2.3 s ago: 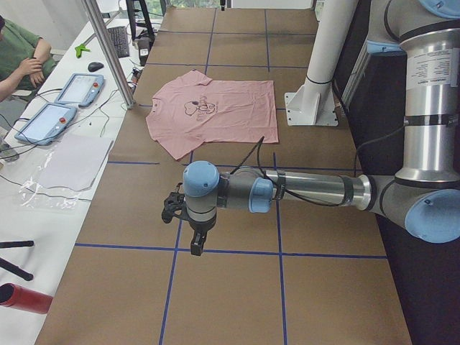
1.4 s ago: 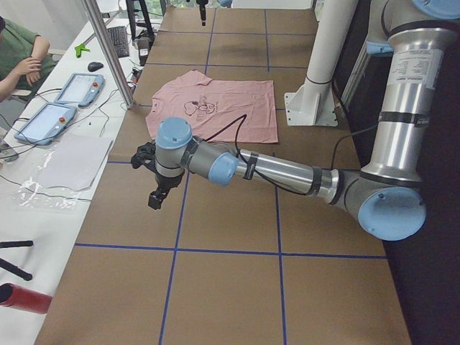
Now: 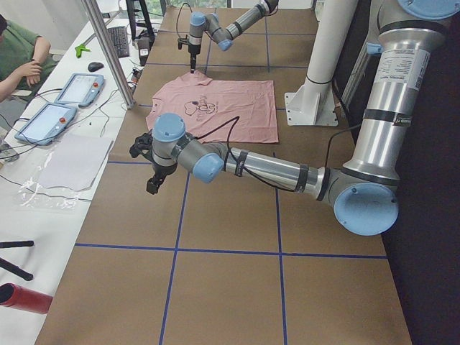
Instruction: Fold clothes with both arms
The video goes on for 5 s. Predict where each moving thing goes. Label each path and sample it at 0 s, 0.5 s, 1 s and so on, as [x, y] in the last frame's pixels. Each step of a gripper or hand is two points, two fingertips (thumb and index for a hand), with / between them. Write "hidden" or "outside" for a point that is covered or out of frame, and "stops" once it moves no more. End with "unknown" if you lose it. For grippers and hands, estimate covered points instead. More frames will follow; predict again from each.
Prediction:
robot's left gripper: [155, 191]/[170, 173] [155, 191]/[170, 173] [156, 191]/[170, 173] [156, 191]/[170, 173] [156, 191]/[170, 173] [156, 191]/[170, 173] [156, 192]/[170, 174] [156, 193]/[171, 174] [156, 193]/[171, 174] [156, 192]/[170, 173] [155, 178]/[166, 159]
robot's right gripper: [192, 74]/[192, 67] [194, 76]/[193, 69] [192, 73]/[192, 66] [193, 74]/[193, 68] [194, 74]/[194, 70] [193, 73]/[193, 72] [192, 70]/[192, 70] [188, 76]/[188, 76] [182, 88]/[182, 88] [183, 92]/[183, 92] [187, 93]/[187, 88]

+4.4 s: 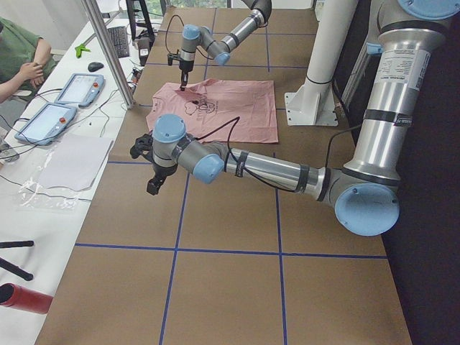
robot's left gripper: [156, 192]/[170, 173] [154, 184]/[166, 165] [163, 159]/[168, 141] [168, 157]/[170, 141] [176, 160]/[178, 146] [177, 163]/[179, 150] [177, 161]/[178, 152] [178, 155]/[178, 154] [179, 129]/[179, 129] [181, 113]/[181, 113] [184, 114]/[183, 109]
robot's right gripper: [183, 91]/[183, 91] [185, 94]/[185, 90] [193, 85]/[195, 76] [197, 74]/[200, 66] stops

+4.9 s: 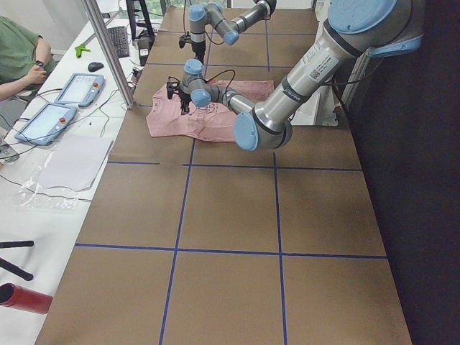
human hand on the right: [29, 81]/[32, 88] [16, 54]/[15, 60] [3, 29]/[0, 34] outside outside outside outside outside outside outside outside
robot's left gripper: [183, 115]/[183, 110] [192, 111]/[191, 97] [211, 119]/[211, 104] [217, 120]/[217, 105] [217, 119]/[218, 104] [218, 119]/[218, 103] [218, 119]/[218, 104] [218, 119]/[218, 104] [226, 127]/[224, 112] [262, 133]/[255, 120] [276, 138]/[268, 126]
robot's right gripper: [199, 74]/[202, 66] [203, 76]/[206, 69] [232, 79]/[235, 72] [261, 84]/[263, 76] [267, 87]/[269, 78] [268, 87]/[270, 79] [270, 86]/[270, 83] [269, 84]/[269, 84] [265, 83]/[265, 83] [262, 79]/[262, 79] [262, 79]/[262, 79]

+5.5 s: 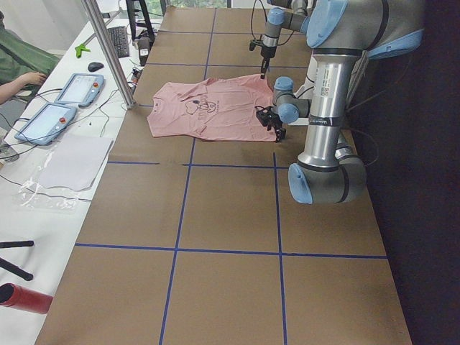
pink printed T-shirt: [215, 109] [215, 109] [215, 109] [215, 109] [221, 108] [224, 109] [220, 111] [217, 113] [214, 115] stops
robot's left gripper: [277, 142]/[269, 131] [277, 144]/[270, 134] [275, 140]/[272, 136] [275, 133]/[275, 133] [283, 114]/[283, 113] [294, 103]/[294, 103] [285, 102]/[285, 102] [249, 109]/[249, 109] [212, 126]/[212, 126] [196, 146]/[196, 146] [187, 146]/[187, 146]
robot's right gripper: [262, 79]/[262, 79] [262, 79]/[262, 79] [262, 79]/[262, 79] [262, 78]/[262, 78] [265, 72]/[265, 72] [282, 62]/[282, 62] [267, 65]/[267, 65] [232, 65]/[232, 65] [206, 75]/[206, 75] [192, 81]/[192, 80] [185, 81]/[185, 81]

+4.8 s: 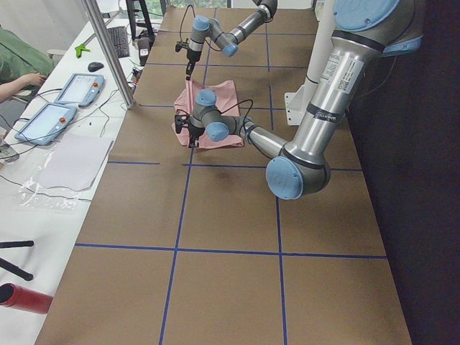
pink printed T-shirt: [211, 116] [210, 117] [209, 117] [208, 118] [208, 118] [208, 118] [208, 118] [208, 118] [210, 116] [211, 114] [219, 109]
robot's left gripper: [191, 147]/[191, 147] [184, 144]/[184, 144] [183, 143]/[183, 142] [183, 144]/[183, 139] [187, 138]/[185, 123] [190, 128]/[188, 113] [193, 124]/[190, 109] stops
robot's right gripper: [188, 80]/[188, 80] [184, 82]/[184, 82] [184, 83]/[184, 82] [185, 85]/[186, 81] [198, 83]/[200, 76] [223, 84]/[226, 77] [230, 87]/[233, 79] [231, 87]/[233, 82] [230, 84]/[231, 84] [232, 81]/[232, 81] [255, 70]/[255, 70]

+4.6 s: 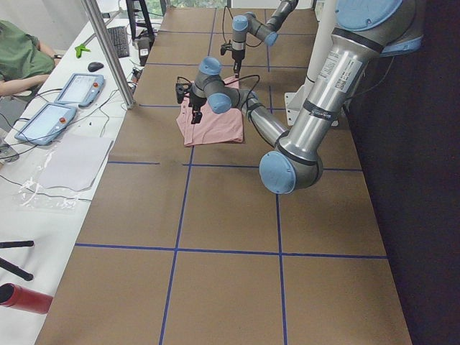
pink printed T-shirt: [211, 114] [223, 107] [234, 100] [242, 95] [242, 94] [242, 93] [242, 93] [238, 95] [232, 98] [224, 102] [216, 106]
robot's left gripper: [193, 124]/[190, 108] [195, 122]/[193, 107] [204, 120]/[201, 105] [245, 118]/[238, 105] [262, 124]/[254, 114] [258, 125]/[251, 116] [253, 124]/[249, 119] [242, 120]/[241, 120] [210, 121]/[210, 120] [177, 116]/[177, 116] [168, 114]/[167, 113]
robot's right gripper: [237, 79]/[237, 78] [265, 69]/[265, 69] [284, 69]/[284, 67] [267, 67]/[269, 62] [256, 63]/[260, 58] [256, 63]/[259, 58] [256, 63]/[259, 58] [256, 63]/[259, 59] [255, 63]/[259, 59] [254, 63]/[258, 59] [251, 66]/[255, 61]

